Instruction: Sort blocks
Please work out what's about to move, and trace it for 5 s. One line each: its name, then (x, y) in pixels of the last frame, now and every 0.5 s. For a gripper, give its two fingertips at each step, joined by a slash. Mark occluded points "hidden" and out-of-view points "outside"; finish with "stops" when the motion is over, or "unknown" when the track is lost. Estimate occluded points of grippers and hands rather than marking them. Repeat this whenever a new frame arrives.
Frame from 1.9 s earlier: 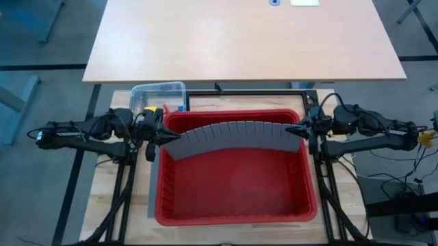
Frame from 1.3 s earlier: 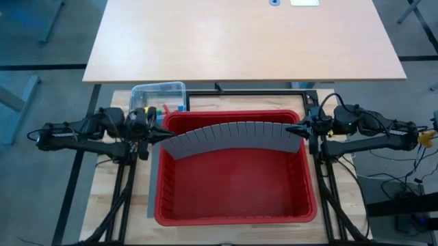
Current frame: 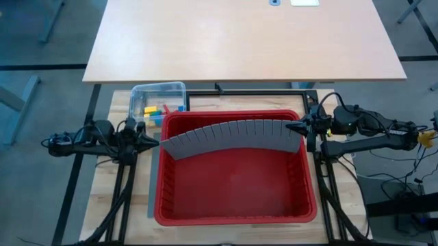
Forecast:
robot's left gripper: (160, 144)/(160, 144) (162, 141)/(161, 145) (172, 141)/(171, 146) (173, 144)/(173, 144) (173, 143)/(173, 143) (175, 144)/(175, 144) (174, 145)/(174, 145) (173, 146)/(173, 146) (174, 146)/(174, 146) (173, 147)/(173, 147) (173, 150)/(173, 150)

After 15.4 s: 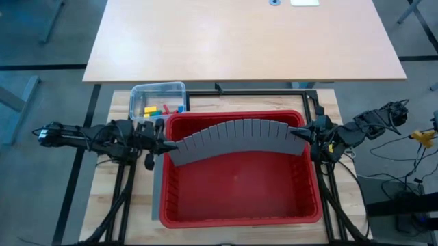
gray slotted divider: (237, 138) (237, 138) (237, 139) (237, 139) (237, 138) (237, 138) (236, 138) (236, 142) (236, 148) stops
robot's left gripper: (180, 147)/(180, 147) (178, 146)/(178, 146) (177, 146)/(177, 146) (179, 147)/(179, 147) (179, 146)/(179, 146) (179, 144)/(179, 144) (179, 144)/(179, 144) (177, 147)/(177, 147) (176, 151)/(176, 151) (175, 155)/(175, 155) (178, 156)/(178, 156)
robot's right gripper: (291, 132)/(291, 132) (291, 132)/(291, 132) (291, 132)/(291, 132) (291, 132)/(291, 132) (291, 132)/(291, 132) (291, 132)/(291, 132) (291, 132)/(291, 132) (291, 137)/(291, 137) (294, 141)/(294, 141) stops

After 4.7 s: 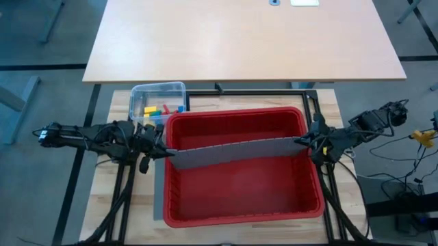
gray slotted divider: (237, 151) (241, 147) (242, 145) (243, 144) (244, 142) (244, 142) (243, 143) (241, 145) stops
flat gray panel: (171, 177) (175, 177) (176, 176) (176, 176) (177, 175) (177, 175) (175, 175) (174, 179) (174, 185) (174, 187) (176, 189)
robot's left gripper: (175, 155)/(175, 155) (182, 158)/(182, 158) (189, 155)/(189, 155) (187, 152)/(187, 152) (185, 149)/(185, 149) (185, 148)/(185, 148) (183, 148)/(183, 148) (182, 153)/(182, 153) (180, 159)/(180, 159) (179, 160)/(179, 161) (181, 160)/(179, 164)

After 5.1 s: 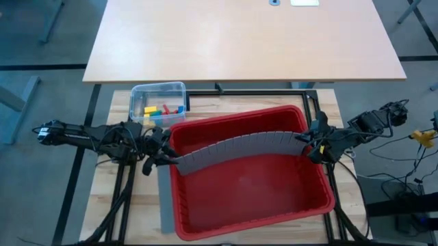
robot's left gripper: (181, 159)/(179, 164) (181, 161)/(179, 165) (181, 160)/(179, 164) (181, 161)/(179, 165) (182, 156)/(181, 161) (179, 149)/(178, 153) (186, 155)/(185, 160) (185, 158)/(185, 158) (188, 156)/(188, 156) (187, 162)/(187, 162) (190, 160)/(190, 160)

